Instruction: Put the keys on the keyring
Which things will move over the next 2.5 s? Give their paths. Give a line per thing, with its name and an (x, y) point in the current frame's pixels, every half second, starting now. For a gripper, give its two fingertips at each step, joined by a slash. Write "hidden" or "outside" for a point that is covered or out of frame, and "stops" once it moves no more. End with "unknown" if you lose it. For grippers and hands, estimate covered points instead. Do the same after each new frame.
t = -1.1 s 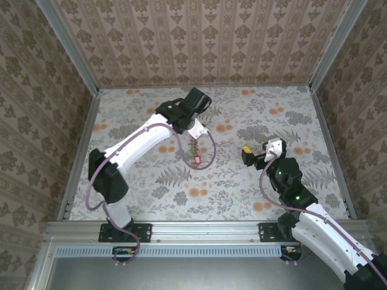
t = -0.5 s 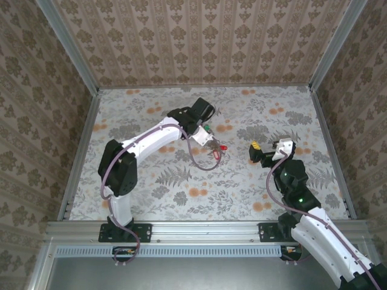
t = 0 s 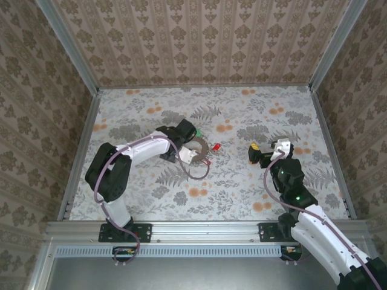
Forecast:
robot's left gripper: (170, 151)/(169, 151) (152, 159)/(152, 165) (134, 134)/(153, 146) (124, 138)/(145, 142) (120, 137)/(141, 139) (119, 137)/(139, 138)
robot's right gripper: (254, 143)/(278, 140) (268, 136)/(292, 138) (271, 130)/(297, 130) (259, 141)/(281, 138) (256, 138)/(277, 136) (258, 134)/(278, 133)

